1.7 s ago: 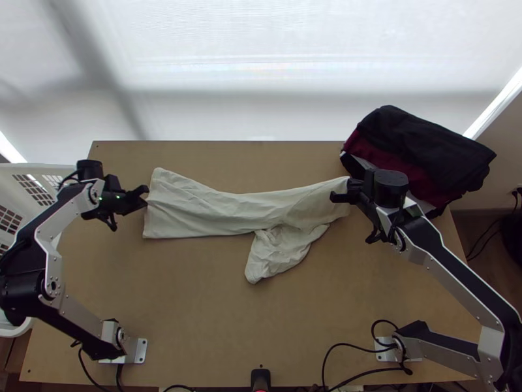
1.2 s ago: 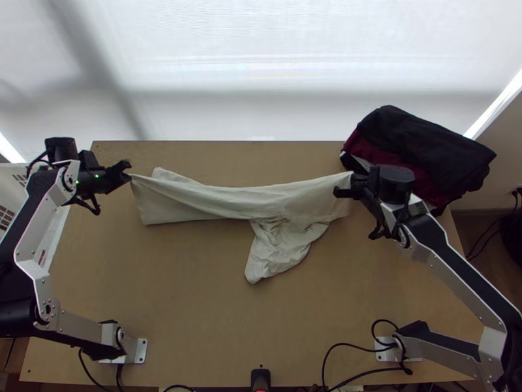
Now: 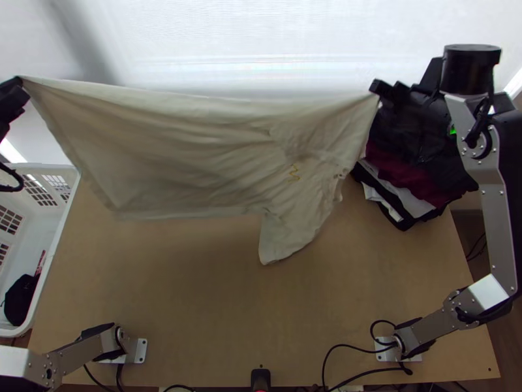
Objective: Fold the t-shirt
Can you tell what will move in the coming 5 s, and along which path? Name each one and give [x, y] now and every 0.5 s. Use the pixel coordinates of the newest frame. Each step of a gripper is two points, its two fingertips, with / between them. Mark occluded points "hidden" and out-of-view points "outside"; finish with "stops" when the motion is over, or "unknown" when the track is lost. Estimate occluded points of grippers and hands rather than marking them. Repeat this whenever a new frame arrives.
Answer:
cream t-shirt: [217, 155] [239, 109] [249, 179] [256, 278] [257, 294] [256, 287] [255, 272] [252, 254] [249, 235] stops
robot's left gripper: [0, 84]/[31, 61] outside outside [3, 185]/[25, 171] [98, 230]/[124, 217] [108, 221]/[127, 207] [122, 198]/[126, 195] [125, 171]/[128, 168] [127, 176]/[145, 156] [124, 185]/[142, 165] [118, 192]/[136, 172]
robot's right gripper: [384, 84]/[384, 84] [509, 20]/[509, 20] outside [501, 201]/[501, 201] [378, 221]/[378, 221] [355, 203]/[355, 203] [350, 177]/[350, 177] [342, 154]/[342, 154] [336, 154]/[336, 154] [338, 164]/[338, 164] [343, 170]/[343, 170]

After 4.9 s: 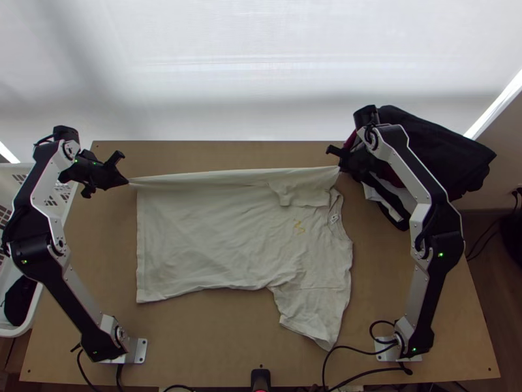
cream t-shirt: [249, 238] [250, 243] [250, 248] [251, 252] stops
robot's left gripper: [118, 190]/[136, 170] [120, 202]/[138, 182] [121, 213]/[140, 194] [121, 223]/[140, 204] [126, 214]/[126, 214] [120, 213]/[120, 213] [124, 218]/[124, 218] [131, 224]/[131, 224] [132, 226]/[132, 226] [137, 261]/[137, 261] [136, 293]/[136, 293]
robot's right gripper: [343, 168]/[343, 168] [346, 180]/[346, 180] [345, 195]/[345, 195] [346, 207]/[346, 207] [356, 210]/[356, 210] [368, 248]/[368, 248] [356, 288]/[356, 288] [353, 295]/[353, 295] [347, 294]/[347, 294] stops

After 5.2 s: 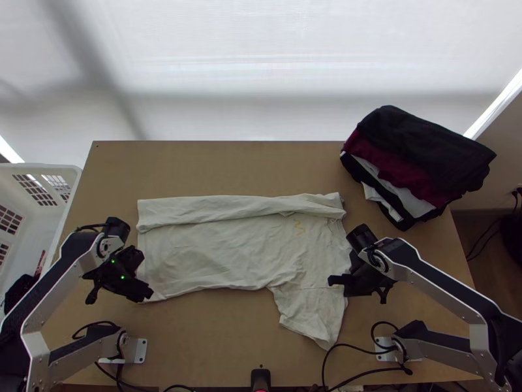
cream t-shirt: [251, 252] [251, 252] [251, 252] [251, 252] [252, 251] [252, 250] [253, 249] [254, 246] [245, 230] [230, 179] [226, 129]
robot's left gripper: [138, 297]/[138, 297] [139, 301]/[139, 301] [141, 302]/[141, 302] [138, 291]/[138, 291] [121, 285]/[143, 295] [114, 283]/[140, 294] [118, 275]/[144, 284] [121, 257]/[149, 261] [109, 222]/[138, 218] [61, 161]/[91, 146] outside/[31, 68]
robot's right gripper: [329, 292]/[358, 294] [328, 291]/[358, 292] [328, 290]/[358, 292] [333, 289]/[354, 290] [332, 285]/[361, 287] [340, 277]/[369, 280] [337, 275]/[366, 275] [334, 262]/[363, 262] [333, 224]/[363, 223] [352, 131]/[386, 135] [402, 52]/[402, 52]

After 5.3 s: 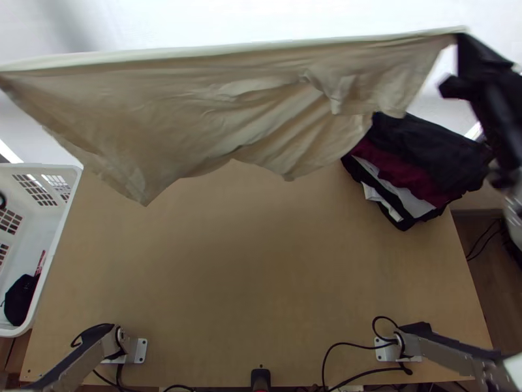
cream t-shirt: [224, 105] [265, 222] [232, 280] [229, 281] [231, 266] [232, 224] [233, 147] [245, 92] [243, 199] [240, 274] [241, 284]
robot's left gripper: outside outside [45, 205]/[78, 191] [98, 212]/[121, 203] [116, 199]/[136, 188] [120, 183]/[142, 169] [100, 134]/[123, 115] [4, 60]/[29, 28] outside [96, 203]/[121, 186] [129, 198]/[129, 198]
robot's right gripper: [469, 22]/[469, 22] outside [402, 196]/[402, 196] [330, 219]/[350, 218] [340, 183]/[340, 183] [333, 162]/[333, 162] [341, 93]/[367, 105] [446, 19]/[475, 30] outside [361, 211]/[369, 212] [341, 192]/[368, 199]

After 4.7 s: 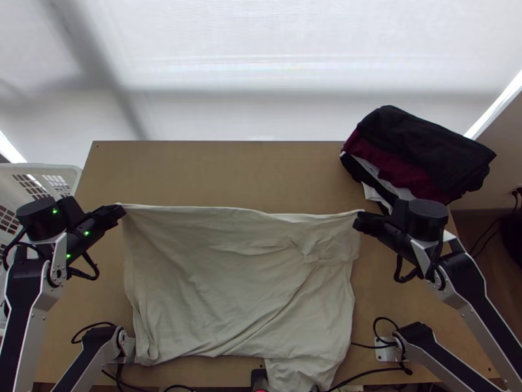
cream t-shirt: [240, 286] [241, 283] [236, 258] [231, 238] stops
robot's left gripper: [121, 204]/[121, 204] [133, 199]/[137, 197] [136, 173]/[136, 173] [134, 163]/[138, 160] [143, 164]/[143, 164] [144, 173]/[144, 173] [139, 170]/[139, 170] [139, 172]/[139, 172] [142, 175]/[142, 175] stops
robot's right gripper: [355, 208]/[362, 210] [341, 188]/[360, 194] [328, 168]/[346, 175] [326, 159]/[332, 162] [319, 160]/[325, 163] [317, 171]/[317, 171] [308, 168]/[326, 175] [304, 167]/[329, 176] [306, 166]/[331, 176] [315, 170]/[322, 172] [306, 167]/[331, 176]

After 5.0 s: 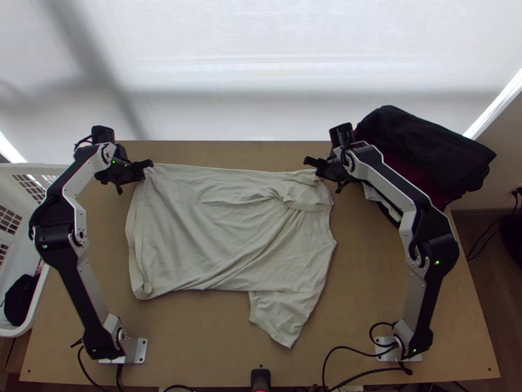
cream t-shirt: [230, 235] [229, 226] [228, 218] [227, 209] [227, 214] [228, 219] stops
robot's left gripper: [144, 177]/[144, 177] [144, 174]/[144, 174] [115, 123]/[115, 123] [129, 149]/[129, 149] [156, 179]/[156, 179] [152, 163]/[152, 163] [149, 163]/[149, 163] [148, 168]/[148, 168] [152, 171]/[152, 171] stops
robot's right gripper: [306, 167]/[331, 176] [307, 167]/[332, 176] [317, 137]/[345, 144] [314, 142]/[343, 147] [318, 159]/[326, 160] [307, 160]/[334, 164] [310, 161]/[330, 164] [310, 161]/[330, 164] [310, 161]/[330, 164] [321, 162]/[321, 162] [321, 162]/[321, 162]

